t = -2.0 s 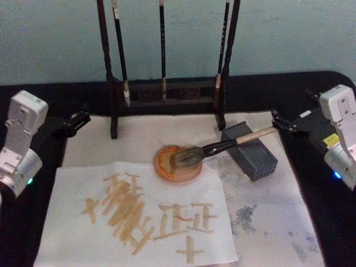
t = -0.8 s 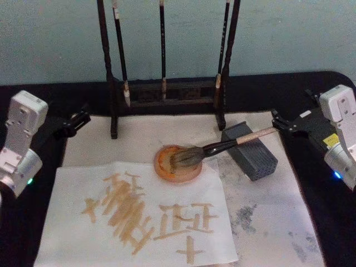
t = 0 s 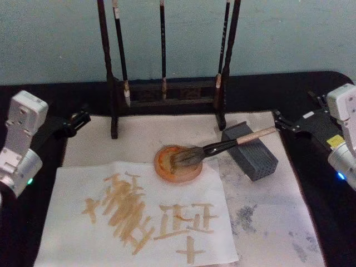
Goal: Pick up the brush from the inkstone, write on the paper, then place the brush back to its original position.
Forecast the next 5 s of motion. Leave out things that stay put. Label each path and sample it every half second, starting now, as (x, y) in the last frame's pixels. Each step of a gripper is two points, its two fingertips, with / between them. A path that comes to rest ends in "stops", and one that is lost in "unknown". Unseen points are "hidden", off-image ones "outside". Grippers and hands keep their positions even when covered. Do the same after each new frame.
robot's right gripper: (276, 114)/(309, 97) (280, 117)/(314, 100) (284, 129)/(318, 114) (281, 139)/(312, 129) (283, 139)/(304, 143) (281, 134)/(295, 144) (277, 129)/(288, 143) (274, 126)/(285, 141) (270, 124)/(280, 141) (268, 124)/(275, 141) (269, 121)/(276, 139)

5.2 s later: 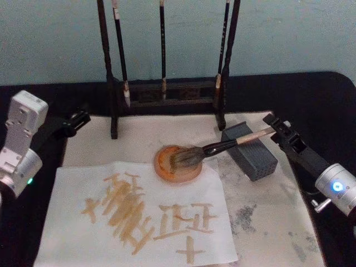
large calligraphy brush: (230, 144) (230, 144) (230, 143) (229, 143) (229, 142) (229, 142) (229, 139) (228, 133) (219, 135) (204, 144) (191, 152)
robot's right gripper: (268, 120)/(276, 138) (269, 119)/(277, 137) (269, 120)/(276, 136) (271, 124)/(274, 132) (273, 127)/(274, 131) (273, 128)/(274, 131) (274, 125)/(275, 128) (275, 115)/(276, 118) (263, 110)/(265, 112) (235, 113)/(240, 111) (206, 124)/(211, 120)

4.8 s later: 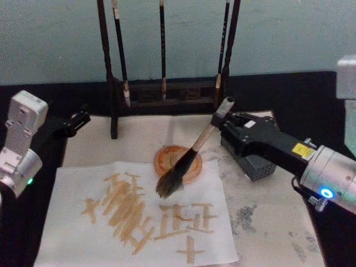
large calligraphy brush: (195, 149) (185, 157) (175, 165) (171, 171) (188, 172) (210, 165) (196, 151) (168, 166) (183, 171) (215, 161) (206, 145)
robot's right gripper: (216, 119)/(220, 116) (190, 131)/(195, 126) (178, 136)/(183, 132) (187, 141)/(191, 137) (210, 144)/(214, 140) (233, 137)/(238, 134) (222, 123)/(226, 119) (190, 136)/(195, 133) (205, 142)/(210, 139) (250, 133)/(255, 130) (235, 113)/(240, 109)

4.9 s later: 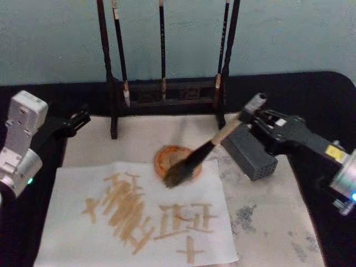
large calligraphy brush: (214, 142) (172, 156) (182, 173) (207, 165) (215, 143) (212, 120) (214, 120) (219, 126) (222, 130) (222, 133) (222, 135)
robot's right gripper: (243, 114)/(247, 111) (198, 127)/(203, 123) (208, 144)/(213, 141) (238, 138)/(242, 136) (250, 118)/(254, 115) (247, 89)/(251, 89) (252, 93)/(254, 94) (255, 103)/(258, 104) (261, 108)/(263, 110) (260, 112)/(262, 114) (261, 118)/(263, 120)

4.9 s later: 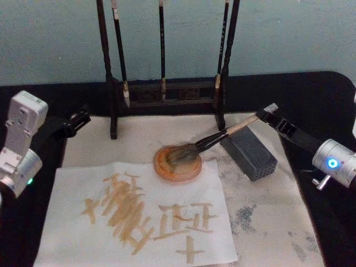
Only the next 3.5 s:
robot's right gripper: (261, 116)/(263, 119) (263, 121)/(265, 123) (263, 121)/(266, 123) (262, 119)/(272, 128) (268, 122)/(284, 135) (265, 130)/(286, 138) (241, 139)/(270, 129) (226, 143)/(255, 124)

